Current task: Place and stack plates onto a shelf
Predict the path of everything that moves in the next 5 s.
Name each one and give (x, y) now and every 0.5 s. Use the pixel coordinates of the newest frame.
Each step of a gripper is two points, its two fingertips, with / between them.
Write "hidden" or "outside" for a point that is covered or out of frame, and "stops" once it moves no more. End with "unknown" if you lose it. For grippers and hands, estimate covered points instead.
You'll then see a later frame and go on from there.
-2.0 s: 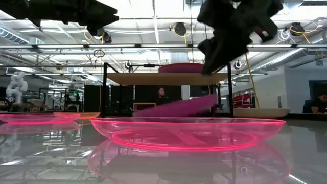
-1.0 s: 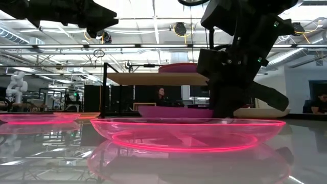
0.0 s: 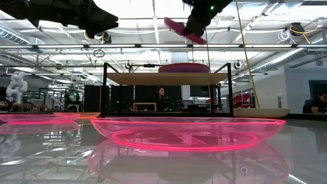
purple plate: (185, 31) (186, 48) (187, 62) (189, 64) stops
transparent pink plate: (39, 119) (39, 119) (39, 119) (39, 119) (39, 119) (39, 119) (39, 119) (38, 119) (38, 119) (40, 115) (104, 57)
robot's left gripper: (119, 25)/(118, 20) (119, 26)/(118, 21) (119, 27)/(118, 22) (118, 30)/(118, 23) (102, 55)/(103, 52) (68, 92)/(67, 94) (56, 100)/(56, 101) (50, 113)/(49, 114) (42, 119)/(42, 121) (43, 118)/(43, 118) (99, 40)/(99, 40)
robot's right gripper: (185, 33)/(185, 33) (188, 62)/(188, 61) (187, 58)/(188, 54) (194, 0)/(197, 2) outside outside outside outside stops

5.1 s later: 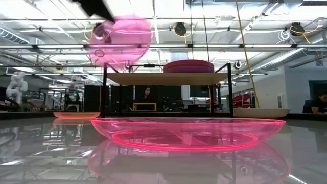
transparent pink plate: (120, 43) (143, 19) (140, 60) (138, 73) stops
robot's left gripper: (116, 23)/(116, 23) (142, 12)/(142, 12) (139, 56)/(139, 56) (138, 75)/(138, 75) (138, 73)/(137, 75) (135, 35)/(135, 36) outside outside (120, 0)/outside (120, 1)/outside (120, 3)/outside
robot's right gripper: outside outside outside outside outside outside (226, 21)/(229, 21) (260, 84)/(260, 81) (259, 101)/(260, 97) (262, 109)/(262, 105) (269, 109)/(269, 109)

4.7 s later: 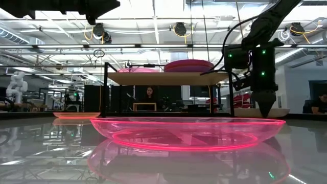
beige plate: (261, 113) (267, 107) (270, 82) (224, 41) (209, 40) (201, 49) (194, 59) (192, 61) stops
robot's left gripper: (120, 3)/outside (120, 3)/outside (120, 3)/outside (120, 1)/outside (120, 3)/outside (120, 4)/outside (120, 6)/outside (116, 32)/(118, 29) (91, 69)/(93, 70) (81, 89)/(82, 93) (74, 105)/(74, 110)
robot's right gripper: (266, 109)/(266, 106) (275, 103)/(275, 103) (259, 69)/(259, 69) (219, 23)/(219, 23) (187, 37)/(187, 37) (195, 57)/(195, 57) (196, 50)/(196, 50) (196, 26)/(197, 27) outside outside outside

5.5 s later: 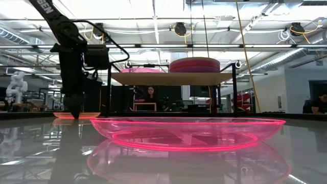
transparent orange plate: (77, 115) (77, 115) (74, 115) (64, 111) (71, 94) (92, 62) (126, 51) (142, 60) (144, 71) stops
robot's left gripper: (77, 111)/(77, 118) (77, 112)/(78, 119) (73, 118)/(73, 119) (68, 111)/(68, 112) (76, 89)/(76, 89) (96, 57)/(96, 57) (130, 39)/(130, 39) (140, 61)/(140, 61) (140, 57)/(141, 60) (141, 33)/(144, 34) outside

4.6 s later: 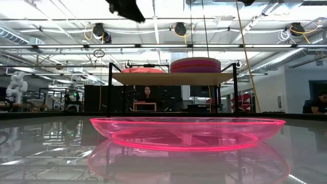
robot's left gripper: (141, 22)/(144, 22) outside (130, 10)/(132, 4) (130, 8)/(132, 2) (132, 15)/(135, 9) (133, 13)/(135, 7) (133, 7)/outside (129, 3)/outside outside outside outside
robot's right gripper: outside outside outside outside/(216, 3) (218, 8)/(216, 12) (252, 33)/(248, 38) (322, 63)/(308, 73) outside outside outside (307, 85)/(307, 85)

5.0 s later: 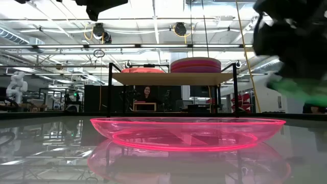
transparent green plate: (309, 93) (247, 75) (185, 57) (147, 51) (145, 63) (144, 70) stops
transparent pink plate: (188, 133) (188, 133) (188, 133) (188, 133) (188, 133) (188, 133) (188, 133) (188, 133) (188, 133) (175, 93) (160, 42)
robot's left gripper: outside (129, 2)/outside outside outside outside outside (137, 17)/(130, 19) (120, 70)/(97, 87) (115, 104)/(86, 125) (120, 123)/(119, 124) (136, 37)/(136, 37)
robot's right gripper: (307, 85)/(307, 85) (224, 59)/(224, 59) (186, 36)/(186, 36) (164, 49)/(164, 49) (163, 55)/(164, 56) (161, 34)/(164, 38) outside outside outside outside outside

